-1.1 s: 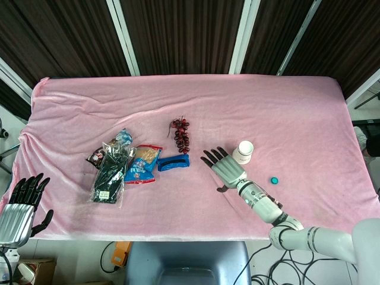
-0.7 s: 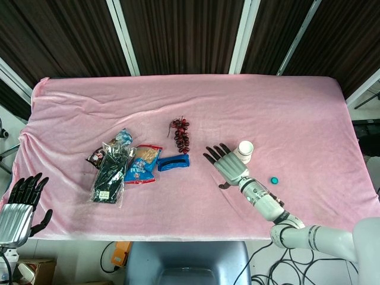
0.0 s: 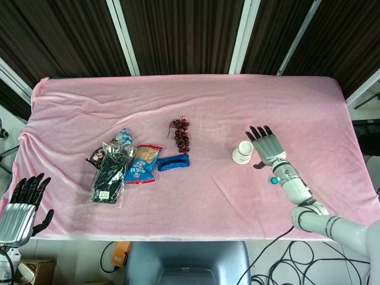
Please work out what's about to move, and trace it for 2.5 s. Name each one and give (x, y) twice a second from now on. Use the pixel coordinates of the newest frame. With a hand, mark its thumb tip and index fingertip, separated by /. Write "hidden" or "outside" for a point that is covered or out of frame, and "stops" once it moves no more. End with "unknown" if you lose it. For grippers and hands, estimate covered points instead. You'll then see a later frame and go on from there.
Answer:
white paper cup: (243, 153) (242, 152) (241, 150) (261, 166) (275, 178) (276, 179)
right robot hand: (254, 166)/(246, 132) (247, 160)/(241, 131) (244, 155)/(242, 134) (266, 172)/(263, 152) (281, 185)/(278, 165) (282, 187)/(277, 161)

